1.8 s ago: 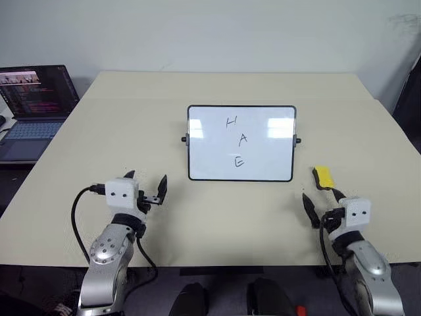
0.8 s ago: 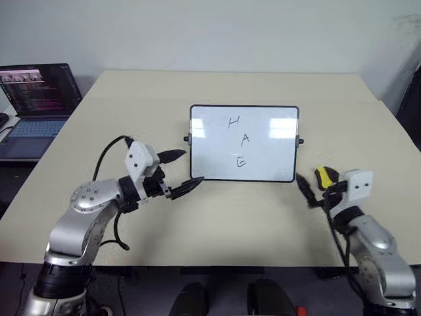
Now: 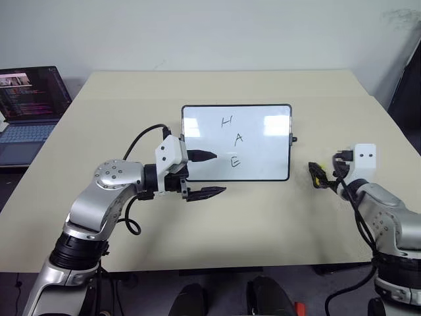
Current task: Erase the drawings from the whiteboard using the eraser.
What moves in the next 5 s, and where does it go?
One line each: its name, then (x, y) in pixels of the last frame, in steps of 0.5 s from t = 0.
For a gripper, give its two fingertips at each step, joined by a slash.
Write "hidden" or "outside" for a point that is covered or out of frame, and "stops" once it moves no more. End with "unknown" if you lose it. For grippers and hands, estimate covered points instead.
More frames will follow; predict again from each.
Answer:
yellow and black eraser: (320, 177) (320, 177) (320, 177) (320, 175) (286, 148) (246, 119) (229, 119) (225, 121) (229, 120) (234, 118) (248, 133)
left gripper: (217, 156)/(226, 188) (215, 158)/(224, 190) (214, 161)/(223, 192) (206, 158)/(218, 188) (187, 144)/(205, 168) (171, 130)/(194, 149) (169, 126)/(192, 145) (167, 126)/(191, 144) (166, 125)/(190, 144) (166, 126)/(191, 144) (168, 140)/(191, 158)
right gripper: (309, 163)/(332, 166) (304, 167)/(328, 165) (307, 167)/(325, 165) (310, 164)/(325, 162) (275, 140)/(287, 135) (235, 114)/(246, 107) (219, 115)/(229, 108) (215, 118)/(224, 110) (219, 118)/(228, 109) (224, 115)/(234, 107) (235, 130)/(245, 121)

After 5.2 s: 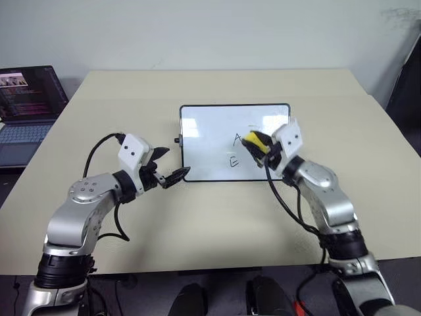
yellow and black eraser: (255, 143) (261, 186) (247, 145) (242, 132) (232, 157) (249, 124) (268, 165) (263, 168) (250, 162) (238, 157) (231, 157)
left gripper: (170, 149)/(191, 167) (172, 153)/(192, 173) (178, 155)/(196, 176) (177, 156)/(195, 178) (177, 157)/(195, 178) (174, 159)/(193, 179) (159, 160)/(181, 177) (162, 159)/(183, 177) (167, 158)/(188, 177) (172, 157)/(192, 177) (171, 159)/(191, 179)
right gripper: (241, 140)/(251, 130) (247, 184)/(253, 174) (234, 142)/(243, 132) (231, 129)/(239, 120) (221, 155)/(227, 145) (237, 118)/(247, 111) (252, 163)/(261, 153) (248, 166)/(255, 156) (237, 160)/(243, 150) (226, 155)/(232, 145) (218, 156)/(224, 146)

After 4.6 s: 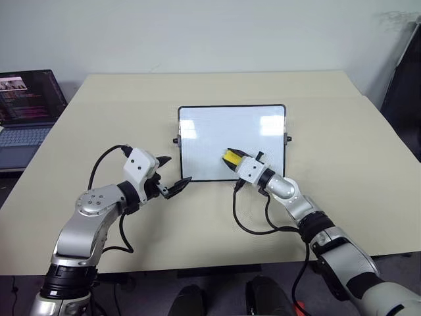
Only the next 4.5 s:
yellow and black eraser: (234, 159) (230, 157) (225, 155) (223, 155) (248, 161) (299, 163) (323, 173) (325, 180) hidden hidden
left gripper: (172, 157)/(192, 177) (171, 159)/(191, 179) (170, 162)/(190, 181) (171, 163)/(190, 183) (190, 161)/(206, 184) (231, 159)/(239, 190) (264, 169)/(264, 203) (272, 169)/(273, 201) (235, 157)/(246, 183) (205, 147)/(224, 169)
right gripper: (222, 158)/(228, 148) (218, 156)/(223, 146) (214, 154)/(219, 144) (211, 154)/(216, 144) (236, 159)/(243, 150) (286, 159)/(298, 151) (312, 167)/(326, 163) (315, 169)/(330, 167) (298, 164)/(320, 159) (284, 160)/(311, 153)

